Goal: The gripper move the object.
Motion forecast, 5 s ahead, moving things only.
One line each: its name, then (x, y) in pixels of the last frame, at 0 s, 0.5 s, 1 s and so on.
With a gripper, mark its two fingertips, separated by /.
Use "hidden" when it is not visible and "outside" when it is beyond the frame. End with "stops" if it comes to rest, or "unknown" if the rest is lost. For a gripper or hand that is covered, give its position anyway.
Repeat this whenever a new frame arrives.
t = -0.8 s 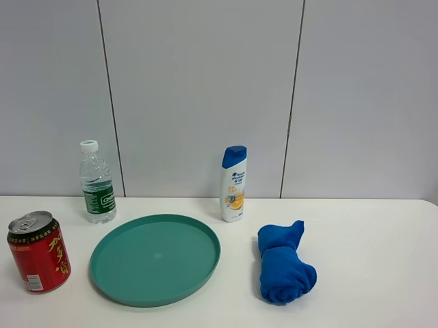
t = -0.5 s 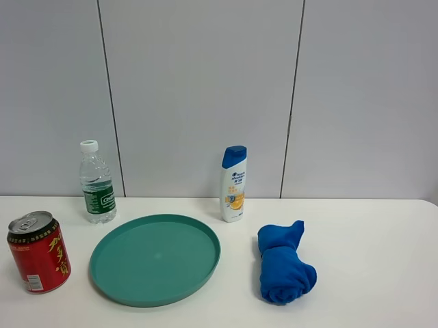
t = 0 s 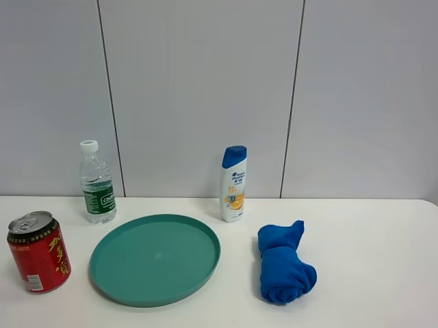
rolled blue towel: (284, 264) (284, 264) (284, 264) (284, 264) (284, 264) (284, 264) (284, 264) (285, 264) (288, 264) (279, 241) (189, 152)
black robot gripper: outside outside outside outside outside (277, 208)/(334, 210) (260, 238)/(314, 240) (258, 254)/(303, 254) (266, 261)/(298, 256) (253, 243)/(281, 232) (162, 157)/(185, 142)

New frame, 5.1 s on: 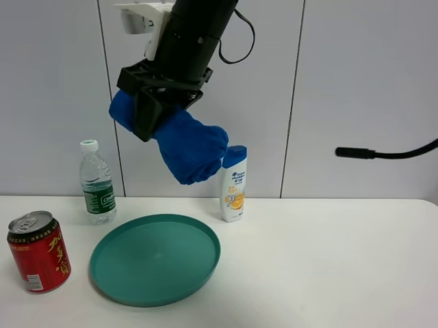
rolled blue towel: (171, 135) (174, 200) (156, 226) (138, 251) stops
black robot gripper: (144, 141)/(167, 126) (155, 214)/(168, 197) (144, 228)/(162, 207) (132, 240)/(155, 214) (165, 80)/(201, 57) outside outside outside outside outside outside

